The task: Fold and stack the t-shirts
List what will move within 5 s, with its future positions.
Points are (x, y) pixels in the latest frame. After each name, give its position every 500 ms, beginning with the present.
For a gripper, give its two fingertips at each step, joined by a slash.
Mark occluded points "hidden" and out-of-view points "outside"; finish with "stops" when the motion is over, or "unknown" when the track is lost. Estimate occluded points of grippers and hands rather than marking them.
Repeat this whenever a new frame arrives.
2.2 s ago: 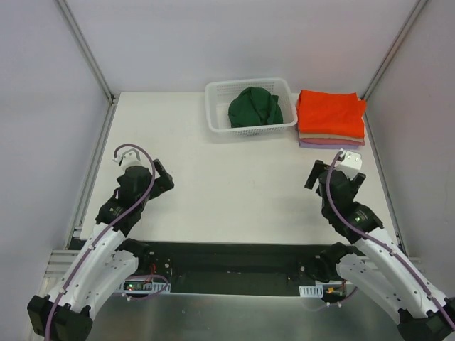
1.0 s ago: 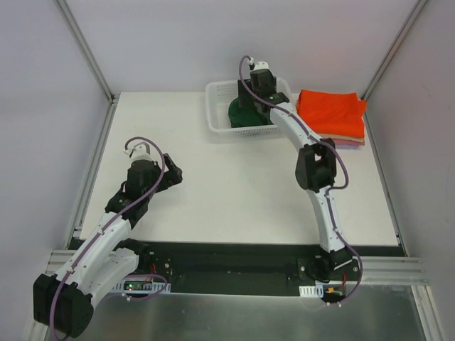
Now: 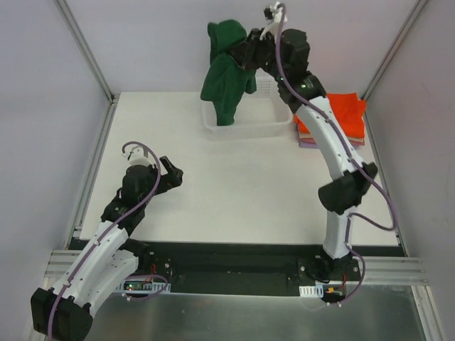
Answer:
green t-shirt: (227, 71) (223, 140) (246, 183) (246, 183) (245, 184) (245, 183) (240, 179) stops
robot's left gripper: (160, 177)/(181, 171) (159, 184)/(179, 176) (160, 202)/(180, 192) (195, 207)/(213, 204) (212, 206)/(214, 206) (200, 192)/(200, 192) (162, 173)/(162, 173) (155, 168)/(155, 168) (151, 180)/(172, 169) (135, 198)/(155, 182) (134, 199)/(153, 183)
robot's right gripper: (229, 49)/(231, 49) (227, 88)/(230, 87) (280, 167)/(305, 167) (283, 182)/(307, 184) (280, 186)/(302, 188) (288, 186)/(293, 187) (317, 175)/(317, 175) (331, 160)/(331, 160) (317, 150)/(341, 152) (236, 223)/(251, 207) (237, 235)/(244, 227)

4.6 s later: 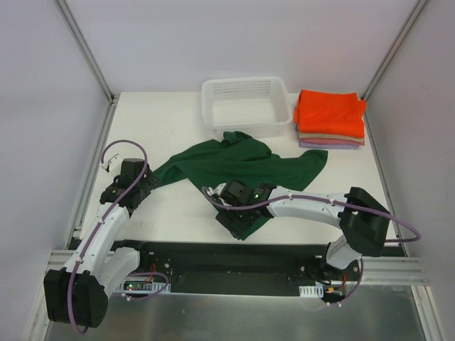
green t-shirt: (238, 178) (239, 175) (238, 172) (237, 174) (237, 177) (237, 178) (239, 177) (247, 160) (216, 144) (213, 155) (232, 188)
robot's left gripper: (134, 198)/(154, 182) (134, 199)/(153, 183) (138, 199)/(157, 184) (162, 212)/(181, 200) (171, 224)/(192, 216) (170, 230)/(187, 225) (183, 222)/(183, 222) (171, 140)/(171, 140) (85, 71)/(85, 71) (78, 15)/(78, 15) (174, 111)/(174, 111)
robot's right gripper: (234, 235)/(247, 220) (242, 229)/(245, 226) (283, 177)/(283, 177) (311, 190)/(311, 190) (312, 190)/(312, 190) (311, 192)/(311, 192) (312, 192)/(312, 192) (330, 151)/(330, 151) (372, 123)/(372, 123) (378, 98)/(378, 98) (317, 139)/(317, 139)

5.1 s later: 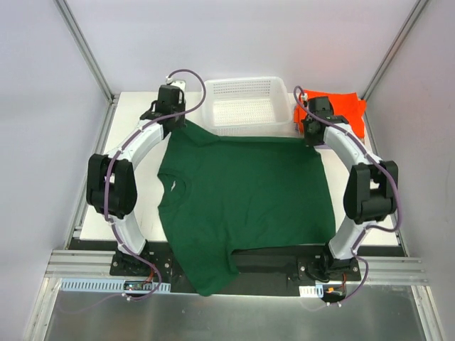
green t-shirt: (238, 197) (240, 200) (244, 205) (246, 209) (246, 210) (242, 206) (231, 196) (223, 185) (221, 182) stops
robot's left gripper: (179, 119)/(179, 119) (184, 140)/(184, 140) (190, 171)/(190, 171) (195, 203)/(195, 202) (186, 211)/(207, 206) (181, 185)/(201, 176) (170, 167)/(188, 154) (166, 147)/(182, 135) (153, 165)/(172, 152) (152, 223)/(168, 206) (154, 247)/(165, 236)
robot's right gripper: (312, 143)/(312, 143) (311, 142)/(311, 142) (314, 141)/(314, 141) (319, 144)/(319, 144) (314, 151)/(338, 144) (286, 157)/(307, 157) (288, 160)/(308, 163) (285, 156)/(305, 159) (277, 159)/(298, 159) (281, 178)/(303, 179) (281, 180)/(303, 181)

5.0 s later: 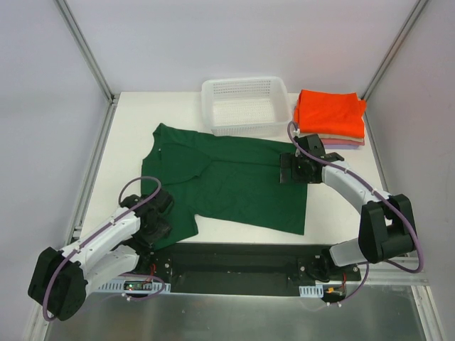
green t-shirt: (220, 182) (221, 181) (221, 180) (221, 180) (221, 180) (222, 178) (224, 172) (222, 165) stops
robot's left gripper: (154, 248)/(164, 238) (163, 235)/(165, 234) (165, 227)/(165, 227) (167, 221)/(167, 221) (167, 218)/(167, 218) (167, 209)/(167, 209) (169, 182)/(169, 182) (165, 154)/(165, 154) (170, 137)/(170, 137) (158, 130)/(177, 119) (176, 152)/(195, 141)
robot's right gripper: (281, 180)/(303, 181) (282, 182)/(304, 182) (282, 195)/(304, 195) (289, 226)/(306, 228) (295, 230)/(300, 231) (298, 225)/(298, 225) (299, 199)/(299, 199) (301, 179)/(301, 179) (302, 175)/(302, 175) (294, 155)/(316, 161) (269, 173)/(289, 175)

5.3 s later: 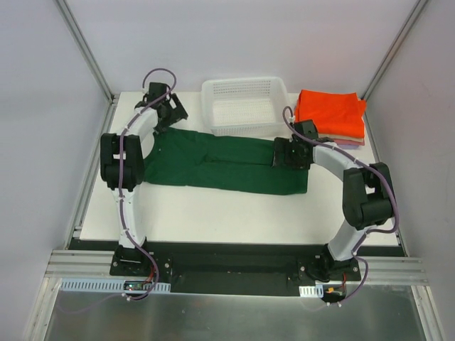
green t-shirt: (221, 162) (220, 163) (197, 165) (180, 166) (180, 166) (180, 166) (180, 167) (180, 168) (191, 177) (191, 179) (184, 175)
robot's left gripper: (168, 128)/(186, 117) (174, 163)/(191, 151) (148, 137)/(162, 122) (154, 126)/(171, 114) (198, 208)/(221, 214) (198, 228)/(220, 235) (200, 235)/(217, 242) (204, 237)/(204, 237) (233, 240)/(233, 240) (240, 237)/(240, 237) (201, 209)/(201, 209)
robot's right gripper: (272, 165)/(292, 167) (267, 161)/(286, 161) (227, 203)/(244, 198) (216, 197)/(233, 190) (249, 194)/(268, 196) (243, 202)/(263, 204) (240, 201)/(259, 202) (246, 207)/(248, 207) (265, 200)/(265, 200) (269, 191)/(269, 191) (229, 159)/(229, 159)

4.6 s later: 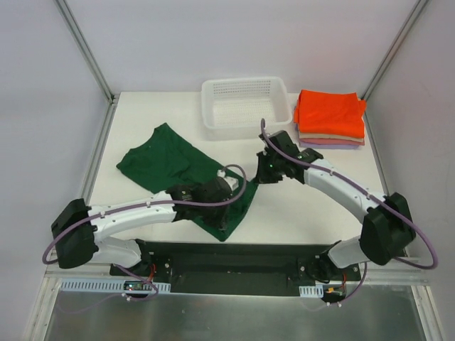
green t-shirt: (189, 178) (182, 174) (180, 173) (180, 173) (180, 173) (180, 173) (185, 176) (218, 189) (224, 192) (220, 188) (215, 185)
robot's left gripper: (226, 227)/(226, 227) (194, 205)/(194, 205) (182, 197)/(182, 197) (163, 188)/(188, 183) (199, 212)/(216, 217) (204, 223)/(210, 225) (208, 224)/(208, 224) (260, 225)/(260, 225) (243, 213)/(243, 213) (204, 200)/(204, 200) (186, 194)/(186, 194)
robot's right gripper: (256, 181)/(256, 181) (222, 153)/(222, 153) (212, 151)/(212, 151) (204, 154)/(223, 151) (235, 177)/(255, 179) (231, 176)/(248, 179) (239, 177)/(239, 177) (286, 170)/(286, 170) (271, 153)/(271, 153) (230, 144)/(230, 144) (224, 146)/(224, 146)

